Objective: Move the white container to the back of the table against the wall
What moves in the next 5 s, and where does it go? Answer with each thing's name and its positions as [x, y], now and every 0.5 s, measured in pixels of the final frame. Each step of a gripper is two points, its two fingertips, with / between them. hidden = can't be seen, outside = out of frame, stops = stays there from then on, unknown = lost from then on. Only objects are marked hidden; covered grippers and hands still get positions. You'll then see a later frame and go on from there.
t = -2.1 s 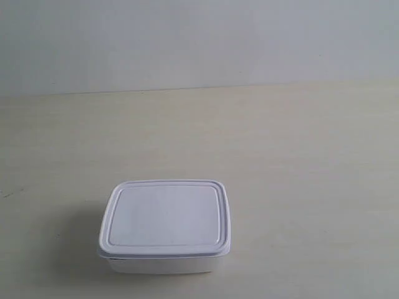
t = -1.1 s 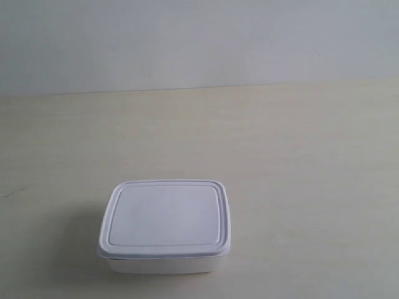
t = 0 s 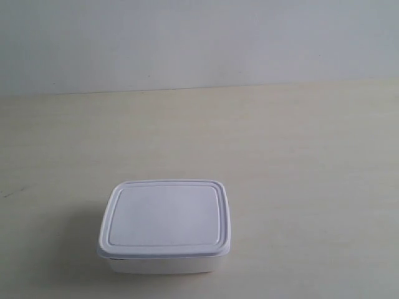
white lidded container: [165, 226] [165, 226] [165, 226] [165, 226] [165, 226] [165, 226] [165, 226] [168, 221] [171, 208] [172, 192] [178, 181]
robot's left gripper: outside [0, 118]/[1, 117] [66, 161]/[66, 161] [85, 215]/[85, 215] [87, 263]/[87, 263] [93, 257]/[93, 257] [128, 292]/[129, 292] [139, 270]/[139, 270] [145, 251]/[145, 251] [149, 229]/[149, 229] [140, 205]/[141, 205]
robot's right gripper: outside outside outside [277, 202]/[277, 202] [226, 260]/[227, 260] [212, 266]/[212, 265] [197, 275]/[197, 275] [202, 275]/[203, 274] [197, 245]/[197, 244] [187, 231]/[188, 231] [190, 217]/[191, 217]

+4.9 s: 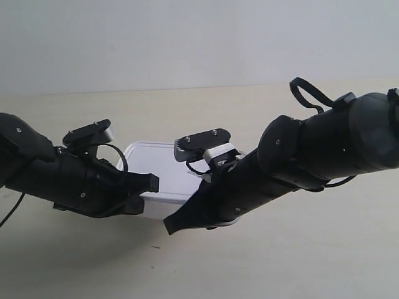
white lidded container: [178, 183] [176, 174] [176, 161] [179, 148] [180, 140] [183, 132] [185, 124] [188, 118] [190, 112] [191, 106] [192, 105]
robot's left gripper: [145, 208]/[145, 208] [140, 205]/[140, 205] [139, 191]/[139, 191] [146, 176]/[147, 176] [149, 167]/[149, 167] [152, 156]/[153, 156] [158, 145]/[158, 145] [162, 139]/[162, 139] [160, 131]/[161, 131] [161, 122]/[161, 122] [161, 123]/[161, 123]
robot's right gripper: [190, 220]/[190, 220] [182, 210]/[183, 210] [182, 188]/[183, 187] [181, 170]/[181, 170] [185, 162]/[185, 162] [179, 153]/[179, 153] [179, 144]/[180, 144] [216, 138]/[216, 138] [212, 125]/[213, 125] [214, 128]/[214, 128] [211, 123]/[211, 123]

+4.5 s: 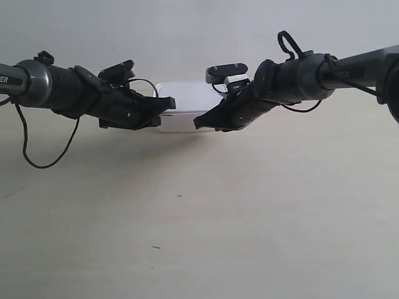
white lidded container: [191, 106] [192, 105] [192, 104] [193, 102] [195, 100] [196, 95] [196, 94] stops
robot's left gripper: [161, 122]/[161, 122] [161, 123]/[161, 123] [170, 134]/[170, 134] [174, 116]/[174, 115] [171, 116]/[171, 116] [172, 111]/[172, 111] [168, 110]/[169, 110] [169, 108]/[169, 108] [167, 108]/[167, 108] [162, 107]/[163, 107] [165, 109]/[166, 109]
robot's right gripper: [214, 128]/[214, 128] [211, 123]/[211, 123] [211, 125]/[211, 125] [211, 125]/[212, 125] [215, 121]/[215, 121] [215, 110]/[215, 110] [219, 116]/[220, 116] [217, 107]/[217, 107] [216, 110]/[217, 110] stops

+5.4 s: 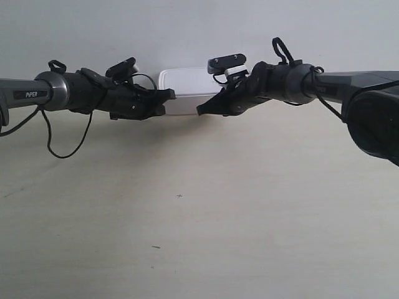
robot's left gripper: [164, 111]/[165, 111] [153, 119]/[153, 119] [120, 126]/[121, 126] [72, 123]/[72, 122] outside outside outside outside outside outside outside
robot's right gripper: [216, 111]/[216, 111] [223, 116]/[223, 116] [252, 117]/[253, 117] [305, 84]/[306, 84] [393, 66]/[394, 67] outside outside outside outside outside outside

